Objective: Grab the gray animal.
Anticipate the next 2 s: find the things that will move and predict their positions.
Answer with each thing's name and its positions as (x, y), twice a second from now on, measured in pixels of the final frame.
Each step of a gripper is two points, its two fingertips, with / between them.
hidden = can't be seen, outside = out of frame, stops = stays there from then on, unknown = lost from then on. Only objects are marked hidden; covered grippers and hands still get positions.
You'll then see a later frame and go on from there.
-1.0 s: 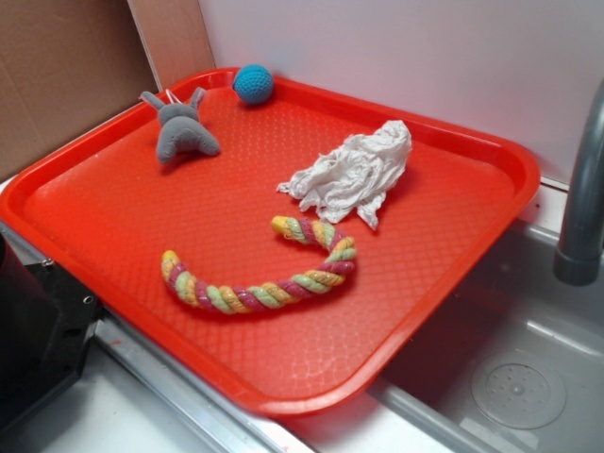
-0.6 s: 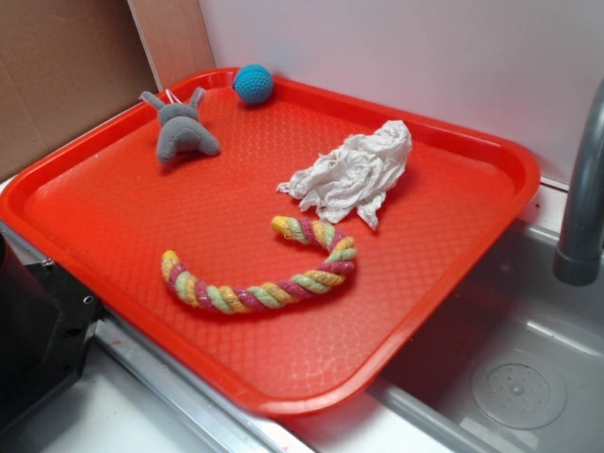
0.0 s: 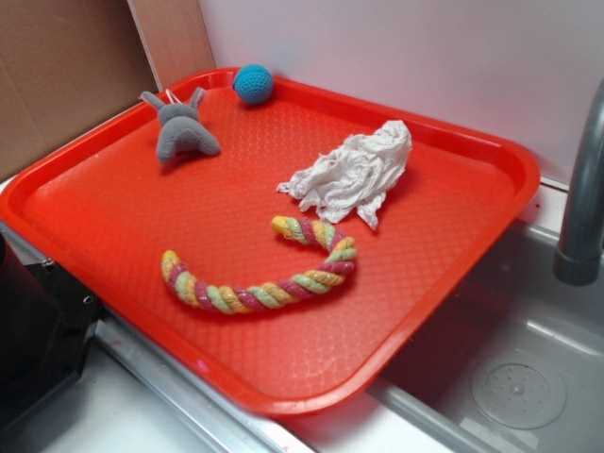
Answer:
gray plush animal: (182, 130) (182, 130) (182, 130) (181, 132) (173, 115)
robot's right gripper: outside (75, 36)/(152, 23) (129, 97)/(194, 86) (150, 133)/(209, 124) (147, 129)/(192, 123)

